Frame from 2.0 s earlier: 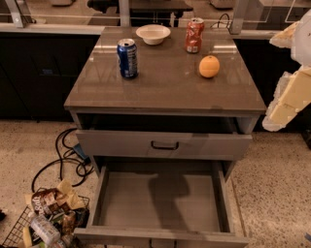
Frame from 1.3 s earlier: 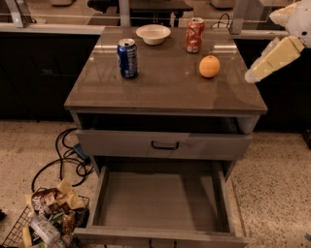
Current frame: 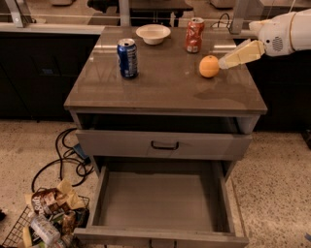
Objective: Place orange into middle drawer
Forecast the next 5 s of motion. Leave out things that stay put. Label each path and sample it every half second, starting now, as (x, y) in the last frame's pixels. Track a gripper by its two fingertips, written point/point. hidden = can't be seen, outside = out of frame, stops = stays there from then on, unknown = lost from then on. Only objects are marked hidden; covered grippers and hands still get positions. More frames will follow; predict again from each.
orange: (209, 66) (209, 66) (209, 66) (209, 66) (209, 66) (209, 66) (207, 66) (205, 66) (207, 66) (217, 67) (243, 80)
robot gripper: (222, 64)/(251, 25) (215, 66)/(244, 34) (203, 68)/(232, 42) (196, 71)/(222, 49) (192, 73)/(218, 54) (190, 74)/(209, 59) (190, 72)/(200, 62) (190, 71)/(197, 63) (192, 71)/(199, 63) (202, 72)/(209, 62) (226, 86)/(235, 73)

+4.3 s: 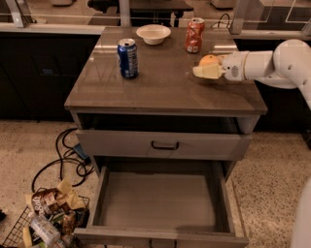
orange: (210, 66) (234, 74) (261, 93) (261, 119) (252, 133) (239, 142) (217, 161) (190, 179) (166, 187) (163, 186) (153, 185)
robot gripper: (195, 71)/(201, 62) (217, 80)/(226, 68) (242, 99)/(253, 84) (243, 126)/(250, 107) (235, 141)/(241, 121) (224, 150)/(229, 129) (203, 172)/(207, 151) (177, 190)/(181, 168) (154, 198)/(157, 177) (151, 197)/(155, 177) (142, 194)/(146, 176)

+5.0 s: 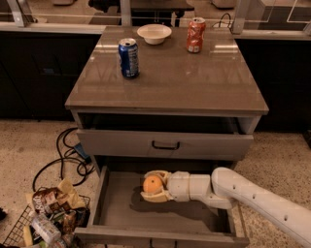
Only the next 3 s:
orange: (153, 185) (144, 190) (137, 196) (136, 199) (135, 202) (134, 204) (134, 204)
robot gripper: (142, 194)/(146, 176) (134, 198)/(137, 181) (128, 204)/(131, 188) (127, 207)/(130, 191) (126, 210)/(130, 194) (125, 212)/(129, 196) (125, 212)/(129, 196)

